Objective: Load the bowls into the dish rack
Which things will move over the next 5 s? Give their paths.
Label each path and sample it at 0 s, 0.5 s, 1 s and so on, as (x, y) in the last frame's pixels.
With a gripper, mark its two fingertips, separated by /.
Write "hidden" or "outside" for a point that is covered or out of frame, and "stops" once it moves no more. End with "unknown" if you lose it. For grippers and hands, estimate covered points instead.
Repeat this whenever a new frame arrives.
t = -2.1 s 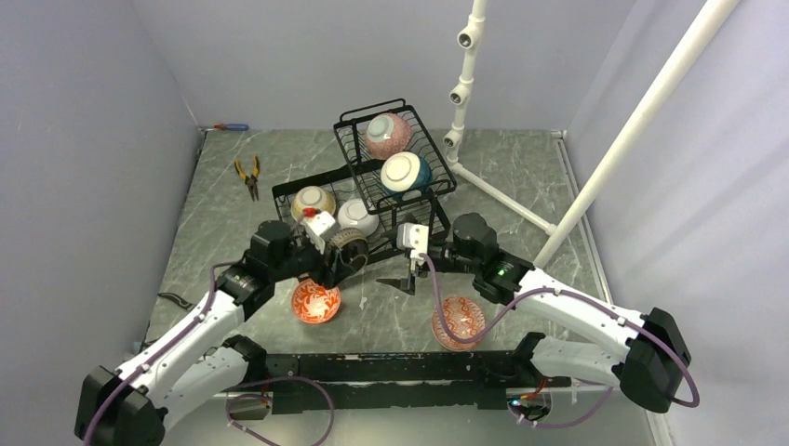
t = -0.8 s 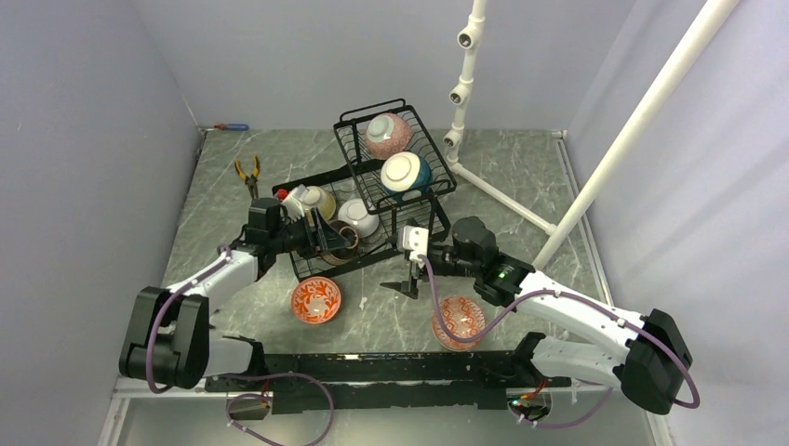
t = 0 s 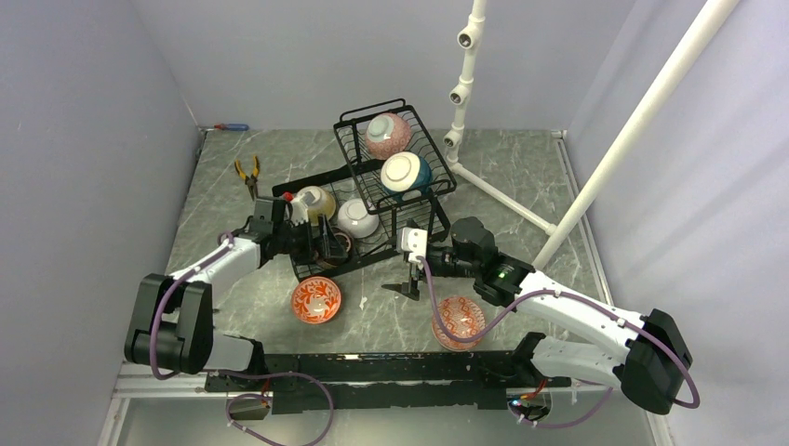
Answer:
dark brown bowl: (333, 249) (330, 249) (327, 250) (316, 254) (315, 253) (316, 253) (316, 253) (316, 253) hidden hidden hidden
white bowl with orange floral pattern: (316, 299) (316, 299) (316, 299) (316, 299) (316, 299) (316, 299) (316, 299) (316, 299) (316, 298) (317, 296) (352, 291)
robot's left gripper: (323, 260)/(345, 255) (298, 248)/(327, 246) (327, 233)/(349, 236) (331, 231)/(353, 233) (308, 213)/(340, 216) (282, 243)/(316, 237) (301, 278)/(334, 273) (316, 303)/(350, 304) (334, 304)/(336, 305) (338, 301)/(339, 301) (362, 309)/(362, 309)
robot's right gripper: (382, 285)/(386, 243) (381, 285)/(386, 244) (381, 285)/(385, 243) (382, 281)/(387, 240) (383, 278)/(391, 237) (393, 273)/(411, 238) (388, 269)/(411, 244) (395, 256)/(424, 240) (391, 248)/(419, 232) (388, 261)/(410, 232) (393, 303)/(392, 259)

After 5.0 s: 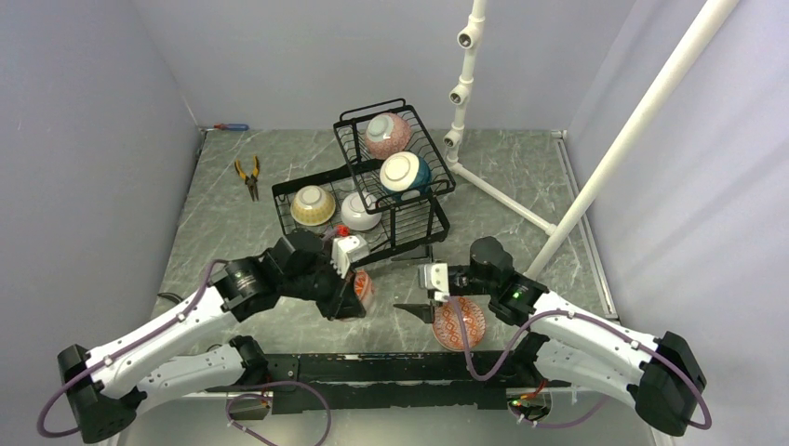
white bowl with orange floral pattern: (355, 291) (371, 306) (371, 305) (374, 299) (376, 300) (382, 301) (378, 287) (379, 280) (379, 277) (377, 277) (369, 270)
robot's left gripper: (364, 312)/(365, 312) (381, 326)/(381, 326) (378, 324)/(379, 324) (383, 315)/(383, 315) (381, 314)/(382, 315) (361, 262)/(377, 295) (344, 257)/(357, 298) (362, 257)/(368, 297) (372, 264)/(375, 298) (373, 273)/(375, 298) (363, 272)/(370, 295)
robot's right gripper: (393, 304)/(391, 261) (391, 322)/(378, 282) (392, 319)/(378, 280) (392, 323)/(377, 285) (385, 315)/(375, 286) (386, 314)/(380, 284) (382, 300)/(385, 269) (379, 298)/(383, 266) (375, 295)/(379, 263) (376, 296)/(379, 265) (374, 295)/(379, 251)

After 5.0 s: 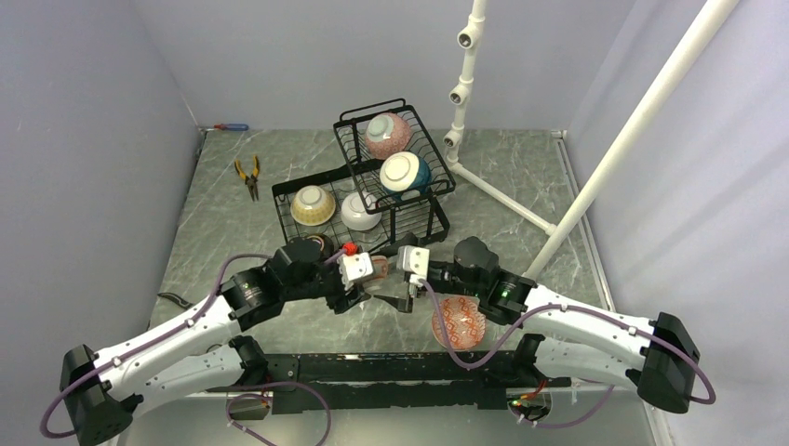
white bowl with orange floral pattern: (369, 270) (353, 256) (338, 228) (351, 223) (357, 220) (350, 231) (338, 259) (350, 274) (361, 288) stops
plain white bowl: (361, 212) (361, 212) (361, 212) (368, 202) (373, 195) stops
robot's left gripper: (363, 271)/(370, 295) (351, 263)/(366, 276) (338, 230)/(354, 228) (349, 225)/(360, 221) (367, 210)/(367, 210) (349, 214)/(349, 214) (338, 264)/(338, 264) (345, 288)/(345, 288) (358, 298)/(358, 298) stops
robot's right gripper: (374, 295)/(379, 251) (375, 291)/(383, 248) (375, 292)/(383, 248) (376, 291)/(385, 247) (378, 291)/(386, 247) (379, 293)/(385, 249) (382, 297)/(380, 254) (378, 292)/(371, 254) (375, 298)/(363, 261) (375, 310)/(359, 273) (369, 304)/(358, 277)

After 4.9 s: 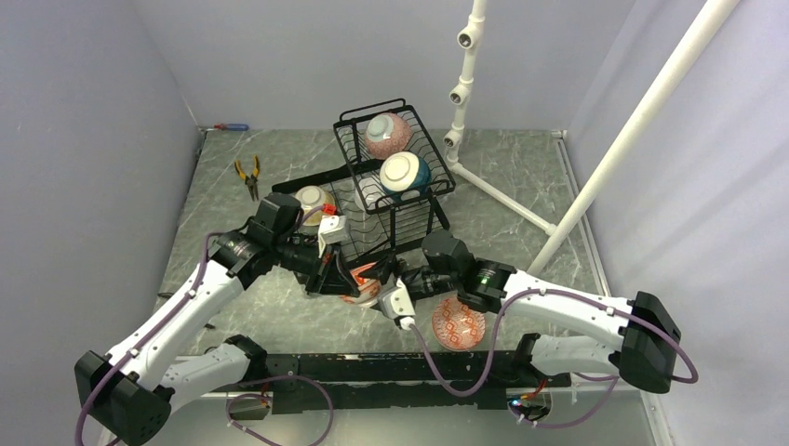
white bowl with orange floral pattern: (362, 285) (361, 285) (362, 285) (369, 286) (371, 278) (372, 273) (372, 272) (372, 272) (370, 269) (360, 258) (351, 238)
robot's left gripper: (360, 293)/(360, 293) (359, 294)/(359, 294) (359, 295)/(359, 295) (355, 263)/(355, 301) (349, 248)/(356, 288) (362, 253)/(366, 294) (369, 258)/(371, 295) (371, 262)/(373, 290) (365, 267)/(370, 292) (353, 262)/(364, 281) (343, 239)/(357, 244)
robot's right gripper: (369, 304)/(358, 277) (370, 301)/(360, 275) (371, 300)/(361, 276) (378, 301)/(371, 275) (377, 291)/(377, 263) (374, 290)/(374, 262) (373, 290)/(374, 262) (375, 290)/(375, 262) (375, 293)/(377, 249) (376, 286)/(381, 242) (379, 284)/(384, 241)

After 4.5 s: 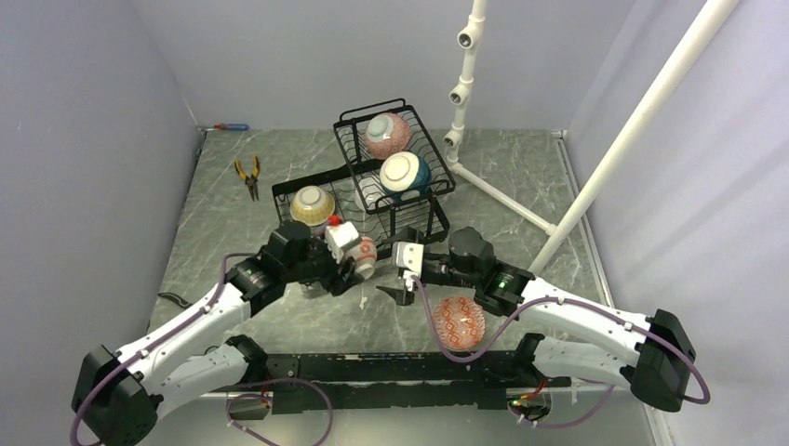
white bowl with orange floral pattern: (359, 257) (350, 237) (353, 224) (358, 221) (364, 223) (369, 227) stops
robot's left gripper: (351, 259)/(363, 278) (343, 239)/(357, 242) (354, 224)/(365, 223) (357, 226)/(368, 222) (365, 226)/(376, 221) (369, 228)/(381, 223) (357, 229)/(378, 225) (345, 223)/(369, 223) (358, 224)/(379, 239) (356, 223)/(376, 236) (352, 222)/(370, 227)

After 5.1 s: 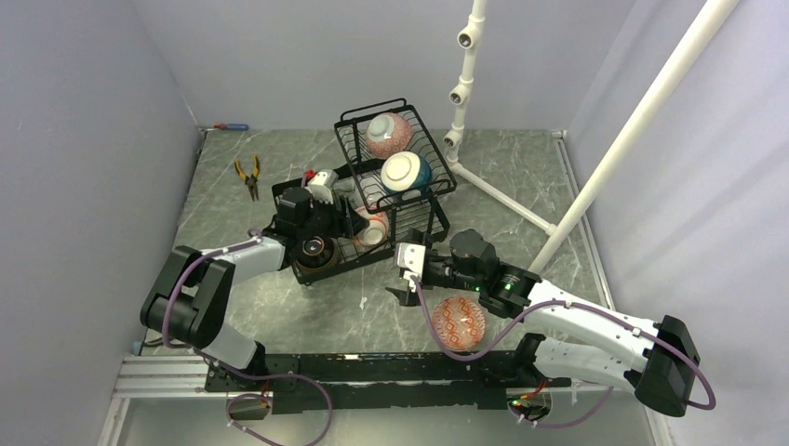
white bowl with orange floral pattern: (371, 229) (373, 227) (381, 224) (392, 220) (397, 217) stops
robot's left gripper: (349, 219)/(367, 222) (328, 225)/(353, 225) (353, 227)/(373, 230) (373, 224)/(387, 226) (379, 220)/(394, 221) (353, 201)/(369, 199) (368, 188)/(382, 187) (354, 201)/(371, 203) (317, 202)/(344, 211) (286, 248)/(315, 243) (302, 269)/(329, 261)
robot's right gripper: (386, 287)/(392, 245) (385, 290)/(389, 247) (385, 291)/(389, 248) (386, 290)/(391, 247) (388, 290)/(393, 246) (389, 292)/(394, 249) (391, 291)/(396, 247) (393, 290)/(400, 246) (393, 292)/(404, 250) (400, 272)/(427, 251) (424, 266)/(457, 260)

